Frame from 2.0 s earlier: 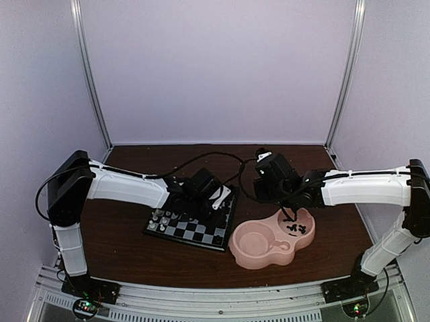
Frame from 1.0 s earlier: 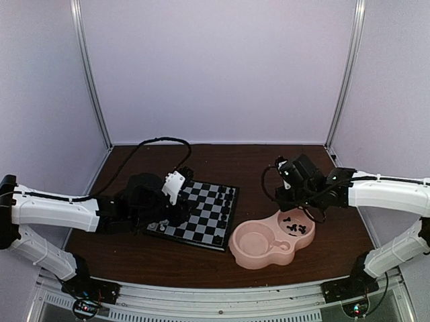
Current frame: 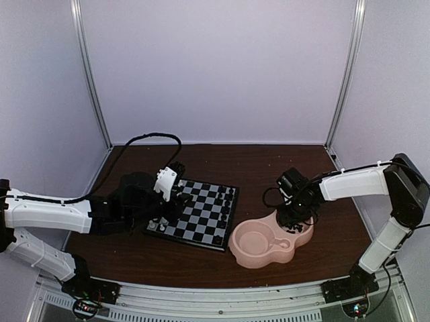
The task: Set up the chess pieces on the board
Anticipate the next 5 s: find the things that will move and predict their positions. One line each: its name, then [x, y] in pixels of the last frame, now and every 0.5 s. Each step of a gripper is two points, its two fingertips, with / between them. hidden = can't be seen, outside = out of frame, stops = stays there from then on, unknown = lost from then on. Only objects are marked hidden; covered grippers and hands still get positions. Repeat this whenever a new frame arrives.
left gripper: [180, 213]/[191, 198] [180, 213]/[191, 198] [180, 213]/[190, 198] [176, 211]/[185, 197] [168, 206]/[176, 192] [166, 208]/[173, 193] [169, 210]/[175, 195] [179, 211]/[184, 197] [189, 221]/[192, 208] [191, 224]/[196, 212] [192, 226]/[198, 215]
right gripper: [284, 225]/[282, 221] [287, 219]/[285, 215] [291, 219]/[289, 215] [271, 219]/[269, 215] [212, 219]/[210, 215] [201, 219]/[199, 215] [208, 216]/[205, 210] [234, 212]/[230, 200] [246, 209]/[243, 194] [250, 207]/[245, 191] [252, 206]/[247, 188]

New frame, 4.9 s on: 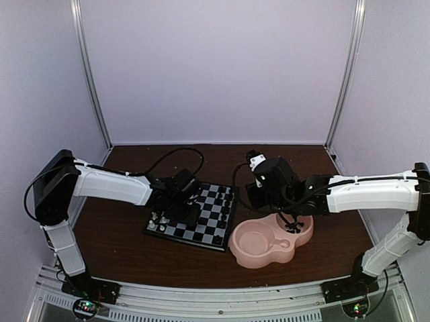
left gripper: [192, 226]/[198, 215] [194, 224]/[198, 217] [195, 223]/[198, 219] [194, 223]/[197, 220] [193, 224]/[197, 221] [189, 224]/[193, 221] [184, 224]/[189, 221] [180, 224]/[185, 221] [183, 226]/[187, 222] [185, 225]/[190, 221] [186, 224]/[191, 221]

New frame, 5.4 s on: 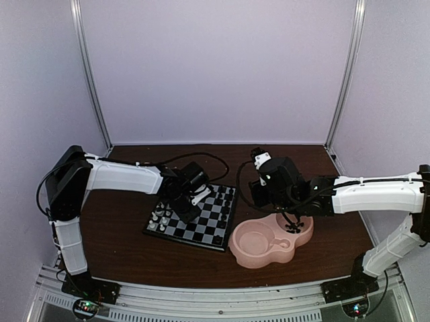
left gripper: [186, 224]/[191, 221] [187, 213]/[191, 210] [191, 205]/[193, 201] [204, 192]/[204, 189] [212, 193]/[212, 190] [219, 195]/[219, 192] [224, 196]/[223, 192] [226, 195]/[225, 191] [221, 199]/[220, 191] [197, 170]/[196, 165] [191, 187]/[190, 183]
right gripper: [256, 204]/[251, 186] [257, 204]/[249, 186] [255, 207]/[244, 190] [238, 215]/[228, 202] [231, 213]/[224, 201] [226, 211]/[221, 198] [223, 206]/[220, 196] [223, 200]/[222, 195] [223, 199]/[222, 196] [218, 199]/[218, 195] [212, 212]/[210, 209]

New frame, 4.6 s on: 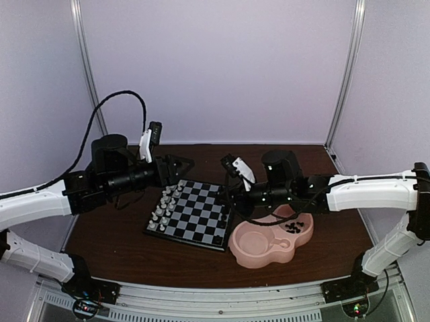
black chess pawn: hidden hidden hidden hidden hidden hidden hidden [196, 218] [192, 212] stops
left gripper: [193, 165]/[192, 161] [190, 191]/[190, 186] [192, 218]/[191, 213] [195, 227]/[194, 221] [196, 233]/[195, 226] [196, 234]/[195, 229] [196, 229]/[195, 226] [195, 219]/[194, 216] [192, 214]/[191, 211] [191, 212]/[190, 208] [190, 213]/[187, 204]
right gripper: [218, 199]/[217, 195] [211, 214]/[209, 211] [204, 229]/[202, 226] [200, 234]/[198, 230] [198, 236]/[196, 233] [198, 236]/[196, 232] [198, 230]/[196, 227] [199, 219]/[197, 216] [194, 213]/[193, 211] stops

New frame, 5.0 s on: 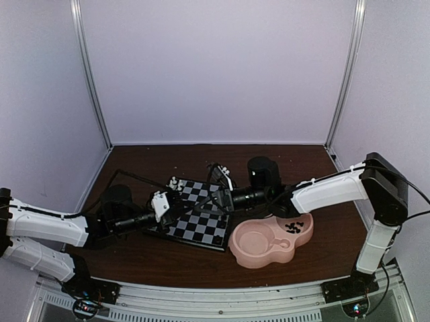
black chess pawn: [192, 209] hidden hidden hidden hidden hidden [209, 219] [209, 219] [209, 219] hidden hidden
left gripper: [190, 213]/[187, 204] [176, 212]/[179, 199] [162, 211]/[170, 193] [155, 209]/[161, 191] [152, 206]/[156, 187] [151, 205]/[155, 185] [152, 206]/[156, 187] [163, 210]/[168, 192] [179, 214]/[187, 198] [197, 222]/[206, 208] [205, 227]/[214, 214]
right gripper: [194, 210]/[193, 207] [202, 209]/[201, 206] [210, 209]/[208, 205] [211, 215]/[209, 212] [211, 218]/[208, 216] [210, 220]/[207, 217] [211, 220]/[205, 216] [224, 216]/[218, 208] [245, 212]/[238, 197] [258, 207]/[251, 188] [259, 204]/[253, 184]

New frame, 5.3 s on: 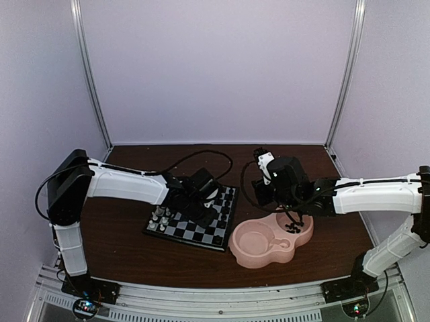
left gripper: [206, 227]/[215, 215] [207, 227]/[214, 217] [207, 225]/[213, 219] [213, 220]/[217, 215] [216, 215]/[220, 211] [216, 216]/[220, 212] [216, 217]/[221, 212] [215, 217]/[222, 210] [212, 212]/[219, 203] [207, 207]/[216, 197] [185, 215]/[196, 202]
right gripper: [260, 203]/[253, 183] [258, 205]/[252, 186] [258, 205]/[251, 187] [260, 203]/[253, 184] [261, 202]/[254, 182] [261, 202]/[254, 182] [261, 202]/[254, 182] [261, 202]/[254, 182] [262, 202]/[255, 182] [264, 203]/[257, 184] [289, 218]/[283, 201]

